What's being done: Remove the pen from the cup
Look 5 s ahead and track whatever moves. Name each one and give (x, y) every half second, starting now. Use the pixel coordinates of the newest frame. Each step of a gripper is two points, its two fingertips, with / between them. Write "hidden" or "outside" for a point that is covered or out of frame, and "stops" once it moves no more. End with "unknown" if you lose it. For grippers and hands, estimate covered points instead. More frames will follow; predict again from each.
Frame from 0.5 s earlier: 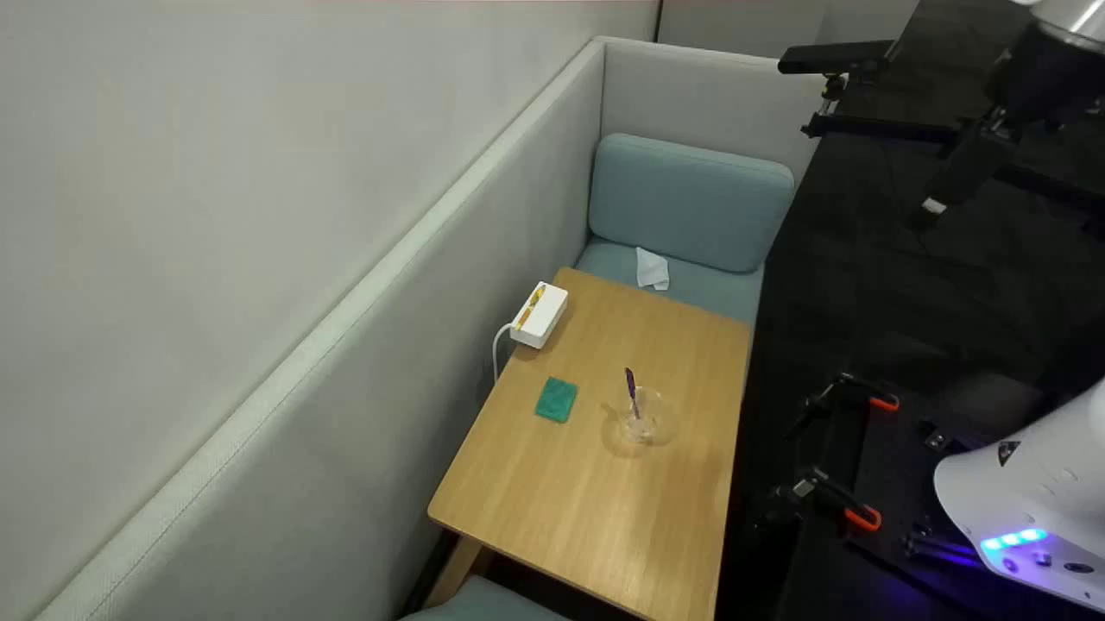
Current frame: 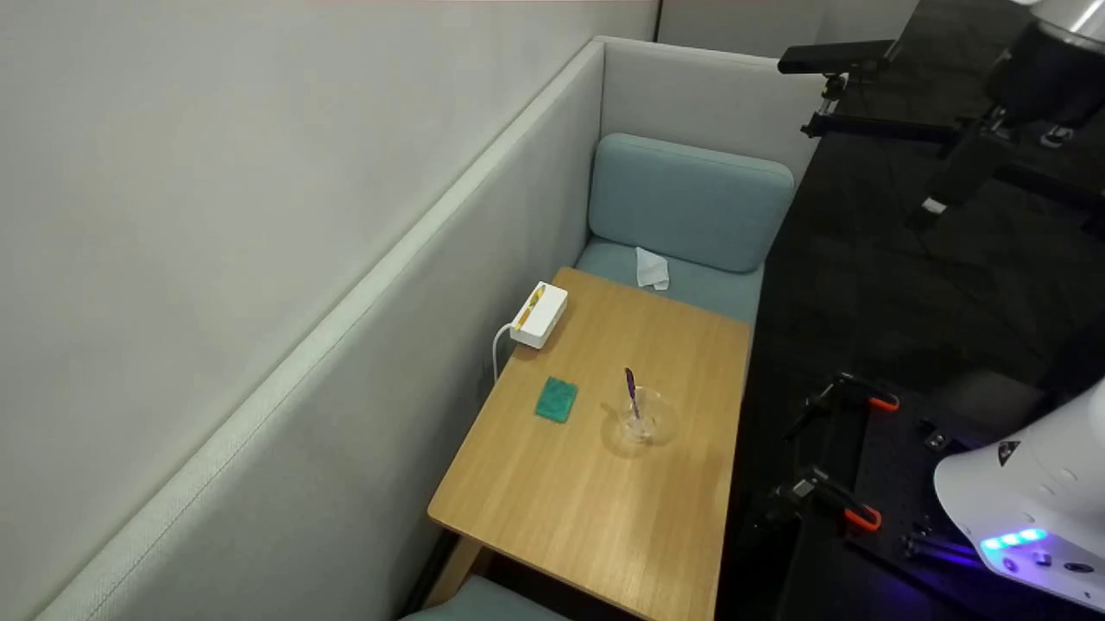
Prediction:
gripper: (925, 192)/(909, 223) (876, 184)/(856, 213) (774, 222)/(753, 251) (718, 270)/(696, 299) (717, 271)/(694, 299) (705, 305)/(679, 334) (682, 332)/(655, 361) (666, 342)/(638, 370) (650, 353)/(620, 380) (647, 364)/(615, 390) (646, 369)/(614, 394)

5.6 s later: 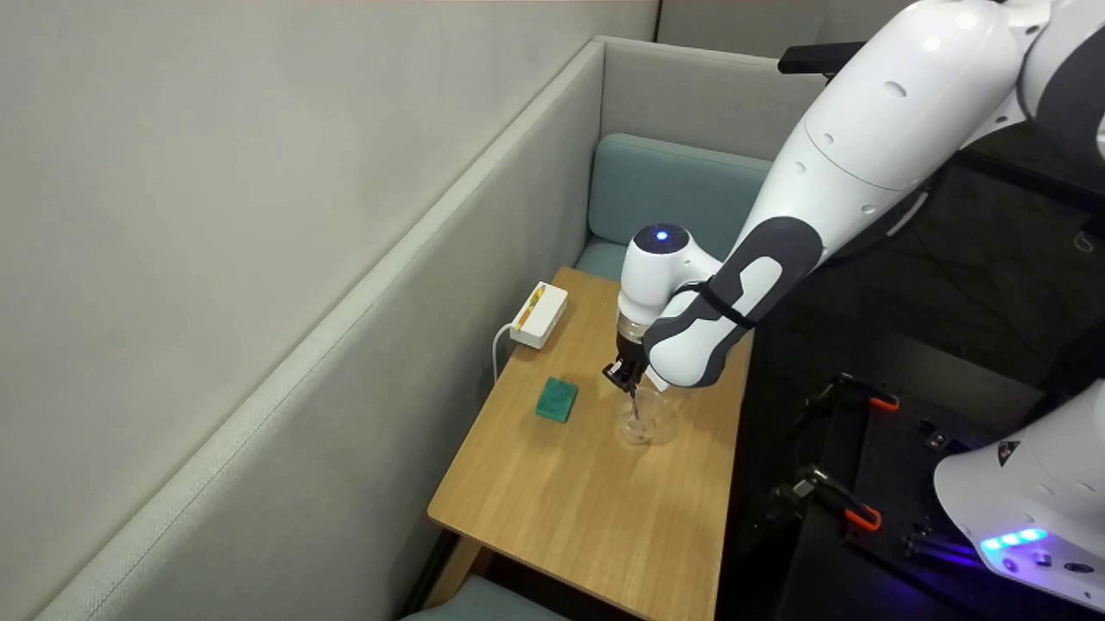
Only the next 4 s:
purple pen: (634, 402) (638, 392) (646, 371) (665, 325) (673, 315) (672, 321) (667, 324) stops
gripper: (633, 379)/(623, 387) (629, 376)/(623, 380) (637, 350)/(631, 355) (659, 303)/(653, 307) (666, 295)/(661, 299) (666, 297)/(661, 301) (658, 290)/(654, 294) (650, 310)/(646, 315) (652, 310)/(639, 324)

